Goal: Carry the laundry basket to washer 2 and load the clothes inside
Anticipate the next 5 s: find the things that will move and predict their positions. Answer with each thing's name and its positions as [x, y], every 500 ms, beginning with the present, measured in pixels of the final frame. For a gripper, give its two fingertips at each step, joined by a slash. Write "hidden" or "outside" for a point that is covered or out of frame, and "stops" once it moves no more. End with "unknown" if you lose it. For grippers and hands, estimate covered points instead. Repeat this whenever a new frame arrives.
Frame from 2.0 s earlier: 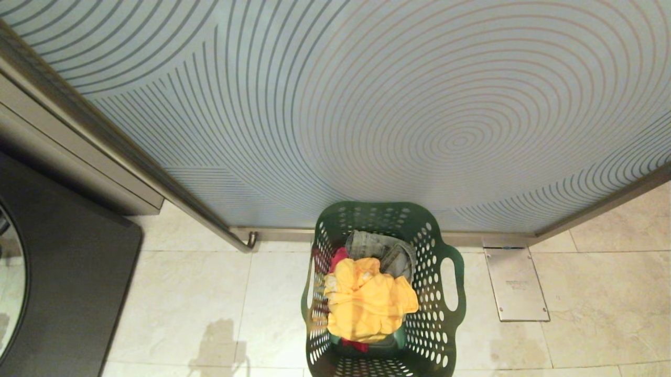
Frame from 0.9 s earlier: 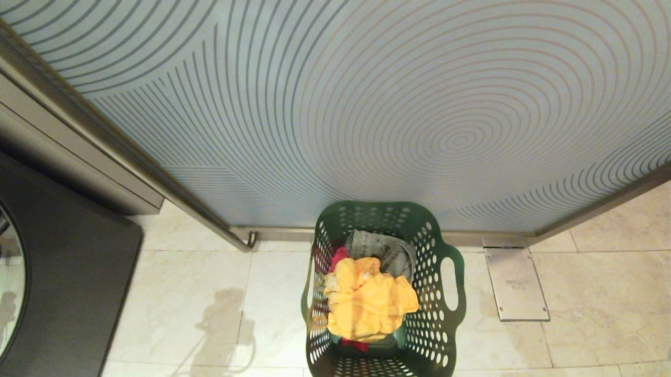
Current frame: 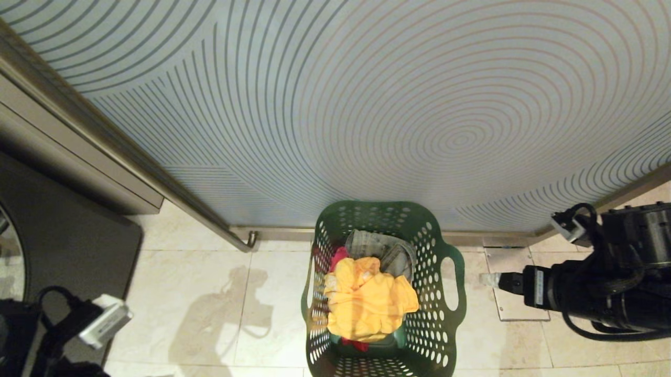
robot's left gripper: outside [260, 319]/[262, 319] [268, 316]/[269, 317] [266, 307]/[293, 319] [276, 300]/[319, 316] [292, 299]/[336, 312] [302, 298]/[345, 310] [313, 296]/[354, 307] [319, 291]/[360, 301] [320, 291]/[361, 302] [327, 296]/[368, 305]
robot's right gripper: [483, 273]/[527, 282] [453, 263]/[496, 274] [451, 264]/[495, 276] [445, 256]/[488, 270] [430, 252]/[468, 269] [420, 251]/[456, 267] [412, 250]/[445, 267] [404, 244]/[435, 262] [389, 246]/[420, 264] [389, 260]/[421, 278] [392, 270]/[423, 287]

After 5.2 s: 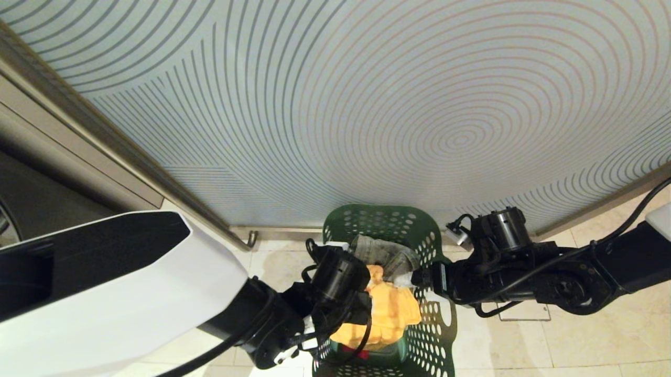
green perforated laundry basket: [384, 296] [386, 296] [387, 295] [389, 294] [392, 293] [397, 294] [401, 294] stops
robot's left gripper: [331, 295]/[372, 301] [338, 293]/[378, 297] [348, 294]/[373, 297] [353, 295]/[368, 296] [354, 297]/[361, 298] [344, 292]/[351, 293] stops
robot's right gripper: [395, 280]/[428, 293] [397, 289]/[431, 301] [401, 284]/[425, 292] [413, 288]/[418, 290] [422, 283]/[427, 284] [436, 274]/[440, 276] [440, 263]/[444, 264] stops

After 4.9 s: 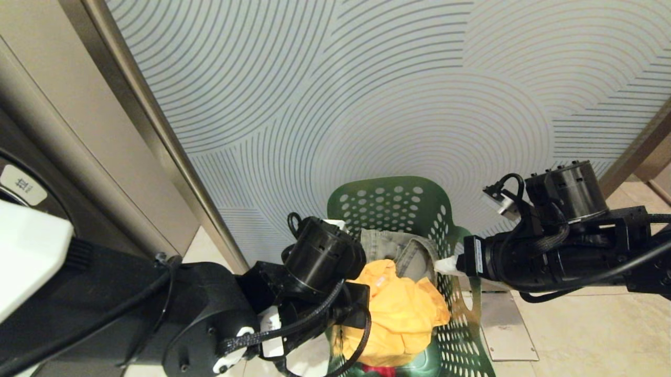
green perforated laundry basket: [402, 296] [403, 310] [406, 318] [408, 323] [409, 326] [409, 325] [409, 326] [411, 328] [414, 328] [418, 328] [423, 330]
robot's left gripper: [348, 291]/[356, 293] [350, 294]/[358, 296] [353, 296]/[361, 298] [356, 299]/[364, 301] [359, 301]/[367, 303] [359, 302]/[368, 304] [359, 302]/[367, 304] [359, 303]/[367, 305] [362, 303]/[370, 305] [373, 296]/[381, 298] [379, 294]/[387, 296]

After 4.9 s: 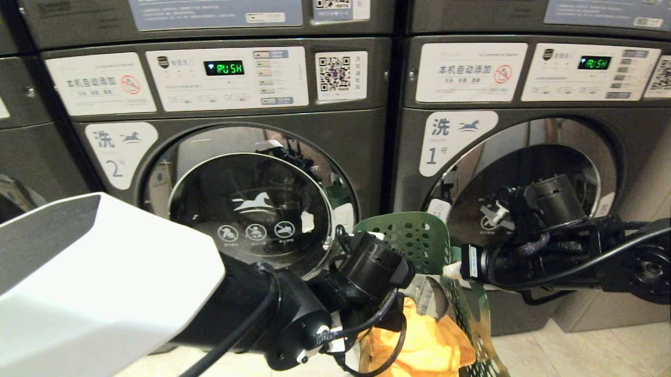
green perforated laundry basket: [421, 330] [434, 333] [453, 339] [472, 350] [483, 354] [488, 353] [484, 347] stops
robot's left gripper: [377, 295]/[385, 297] [394, 291]/[402, 293] [413, 288]/[421, 290] [438, 294]/[445, 297] [455, 306]/[464, 309] [463, 312]/[467, 313] [468, 319]/[472, 321] [471, 327]/[475, 329] [473, 332]/[477, 334] [473, 337]/[477, 339] [471, 340]/[475, 342]
robot's right gripper: [445, 266]/[448, 267] [458, 272]/[462, 272] [481, 275]/[485, 276] [509, 282]/[513, 283] [520, 292]/[524, 293] [531, 296]/[535, 298] [528, 296]/[532, 297] [528, 305]/[531, 306] stops

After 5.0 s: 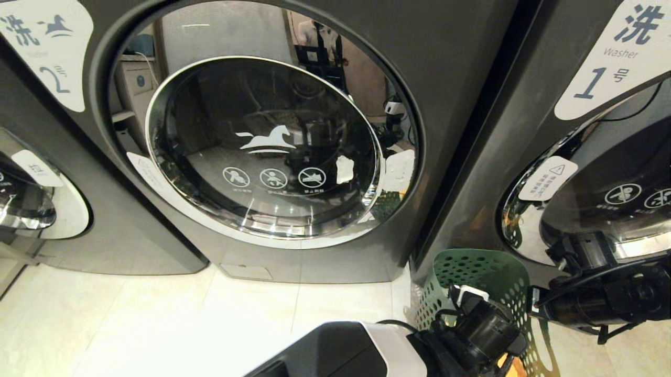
green perforated laundry basket: [480, 346] [490, 350] [494, 349] [498, 347] [500, 347] [500, 347] [500, 348] [503, 349] [501, 347] stops
robot's left gripper: [471, 340]/[475, 342] [470, 340]/[474, 342] [469, 342]/[473, 343] [470, 341]/[474, 343] [469, 341]/[473, 343] [464, 339]/[467, 341] [464, 340]/[468, 342] [467, 340]/[470, 342] [466, 340]/[470, 342] [451, 331]/[483, 347] [431, 308]/[477, 327]
robot's right gripper: [531, 308]/[534, 309] [531, 309]/[533, 309] [531, 309]/[533, 310] [531, 309]/[533, 310] [532, 312]/[534, 313] [533, 313]/[535, 313] [534, 313]/[536, 314] [534, 315]/[536, 315] [531, 313]/[539, 316] [517, 307]/[553, 319] [535, 306]/[589, 323]

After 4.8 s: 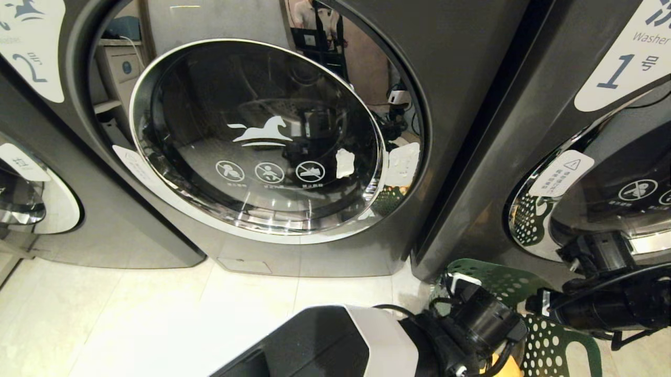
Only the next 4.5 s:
green perforated laundry basket: [498, 347] [497, 347] [497, 347] [496, 347] [497, 347] [502, 348] [501, 344] [511, 338] [516, 337] [517, 337]
robot's left gripper: [438, 320]/[479, 338] [420, 301]/[467, 317] [403, 287]/[405, 287] [295, 258]/[297, 258] [234, 244]/[236, 244] [209, 253]/[211, 253] [207, 253]/[209, 253] [204, 254]/[207, 253] [198, 257]/[200, 257] [194, 259]/[196, 259]
robot's right gripper: [521, 305]/[566, 321] [565, 337]/[634, 358] [594, 350]/outside [574, 352]/outside [553, 358]/outside [572, 361]/[577, 363] [579, 352]/[584, 354] [595, 346]/[600, 347] [596, 348]/[601, 349] [591, 333]/[596, 334]

